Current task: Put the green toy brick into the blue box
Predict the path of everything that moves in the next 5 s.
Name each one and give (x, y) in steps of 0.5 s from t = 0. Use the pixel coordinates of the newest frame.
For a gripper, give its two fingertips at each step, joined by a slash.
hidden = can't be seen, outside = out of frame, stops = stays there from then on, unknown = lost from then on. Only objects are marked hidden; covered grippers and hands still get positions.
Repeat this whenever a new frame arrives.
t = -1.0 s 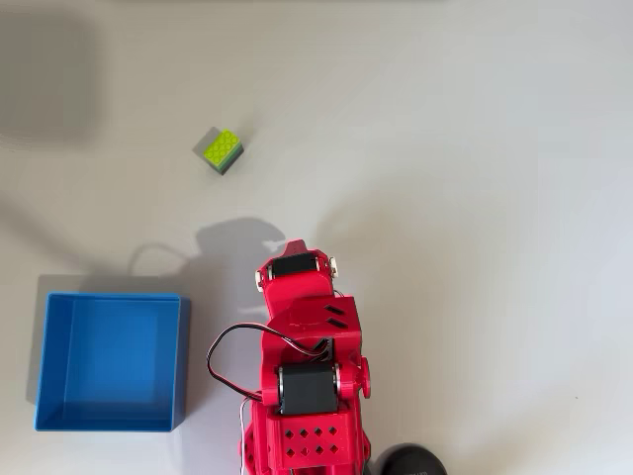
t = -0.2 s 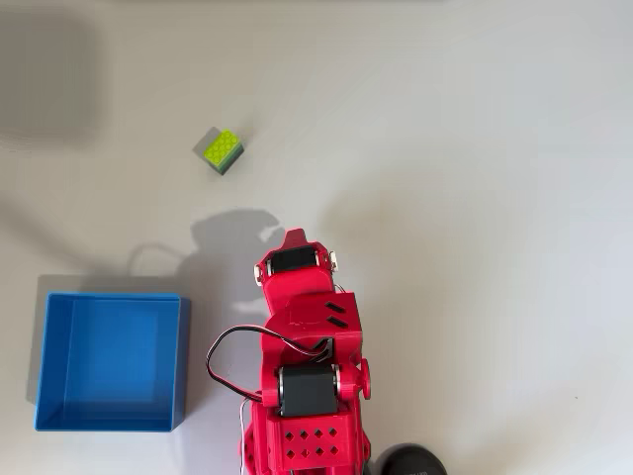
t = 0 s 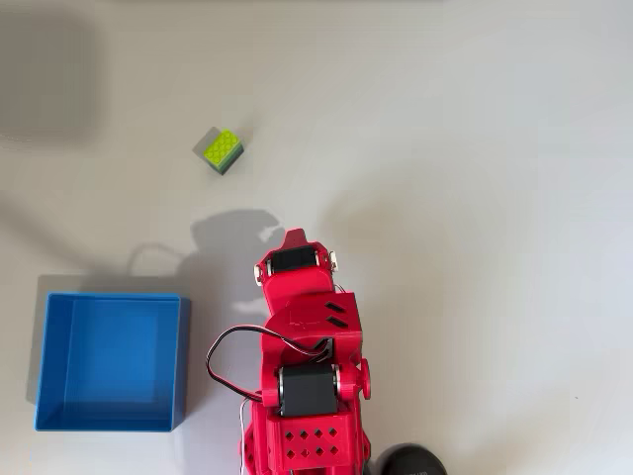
red robot gripper: (295, 230)/(296, 237) (295, 230)/(296, 237) (289, 224)/(291, 230) (276, 194)/(279, 202) (248, 163)/(261, 185) (225, 131)/(250, 171) (210, 125)/(239, 167) (207, 127)/(233, 165) (209, 141)/(226, 164) (181, 165)/(201, 187) (130, 244)/(154, 261)

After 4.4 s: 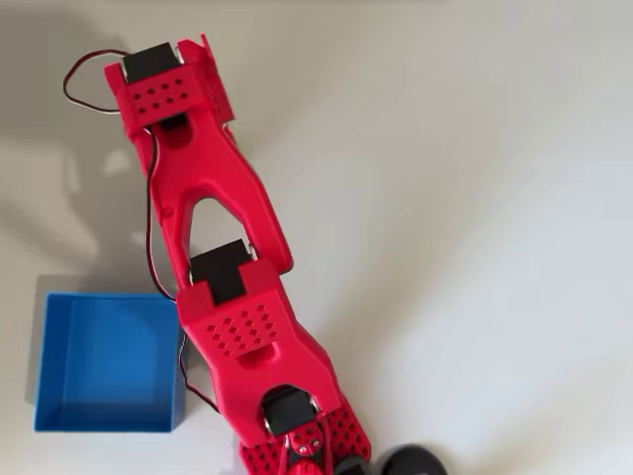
green toy brick: hidden hidden (84, 335) (86, 350) (79, 352) (125, 355) (154, 361) stops
red robot gripper: (195, 144)/(214, 167) (143, 223)/(166, 241) (92, 302)/(119, 316) (73, 347)/(102, 361) (65, 349)/(94, 363) (41, 346)/(84, 363) (54, 308)/(101, 330) (95, 243)/(135, 271) (194, 201)/(215, 223) (282, 215)/(285, 226) (291, 255)/(293, 261)

